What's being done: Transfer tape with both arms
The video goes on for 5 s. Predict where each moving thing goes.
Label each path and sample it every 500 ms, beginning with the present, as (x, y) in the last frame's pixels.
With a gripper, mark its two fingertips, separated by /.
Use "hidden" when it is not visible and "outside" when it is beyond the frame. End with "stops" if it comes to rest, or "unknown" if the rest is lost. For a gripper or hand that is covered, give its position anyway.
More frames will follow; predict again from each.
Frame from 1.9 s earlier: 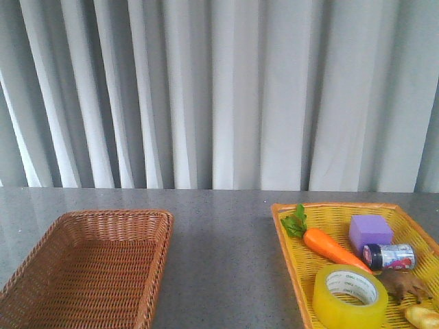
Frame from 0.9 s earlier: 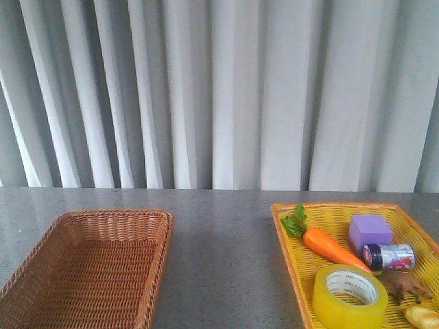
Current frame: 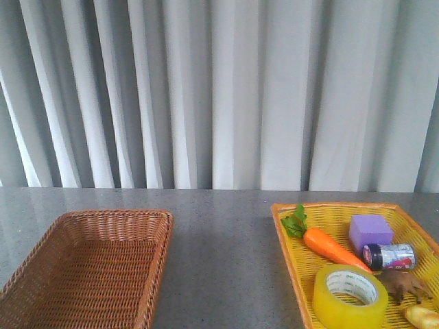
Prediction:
yellow tape roll: (350, 298) (350, 298) (350, 298) (350, 298) (350, 298) (350, 298) (350, 298) (350, 298) (350, 297) (351, 271) (282, 243)
robot's left gripper: outside outside outside outside outside outside/(16, 313) (8, 308)/outside stops
robot's right gripper: outside outside outside outside outside outside (394, 286)/(432, 286) (369, 282)/(398, 283) (368, 294)/(382, 294) (373, 279)/(384, 278) (308, 217)/(318, 215)

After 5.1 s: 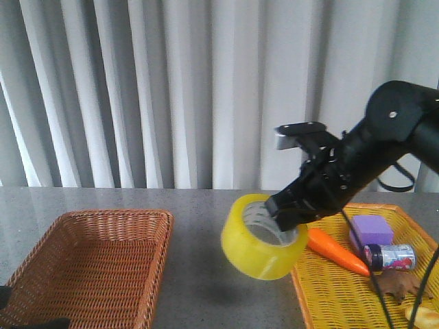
yellow tape roll: (264, 237) (226, 291) (230, 304) (230, 306) (230, 306) (230, 306) (230, 306) (230, 306) (230, 306) (230, 308) (229, 310)
robot's left gripper: (8, 309)/outside (8, 309)/outside (8, 309)/outside (8, 309)/outside (8, 309)/outside (9, 304)/(51, 327) (60, 264)/(96, 287) (177, 256)/(205, 283) (210, 264)/(232, 286) (207, 290)/(226, 308) (212, 299)/(219, 307)
robot's right gripper: (281, 223)/(290, 221) (238, 272)/(246, 266) (233, 291)/(247, 280) (239, 236)/(262, 221) (308, 264)/(333, 249) (400, 328)/(434, 322) outside outside stops

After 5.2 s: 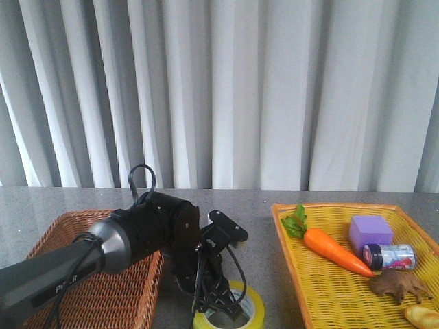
yellow tape roll: (229, 311) (193, 257) (119, 233) (93, 264) (101, 284) stops
robot's left gripper: (211, 298)/(219, 306) (195, 234)/(203, 241) (84, 201)/(93, 206) (75, 252)/(83, 256) (83, 269)/(93, 274) (50, 224)/(80, 233) outside/(25, 275) outside outside outside outside

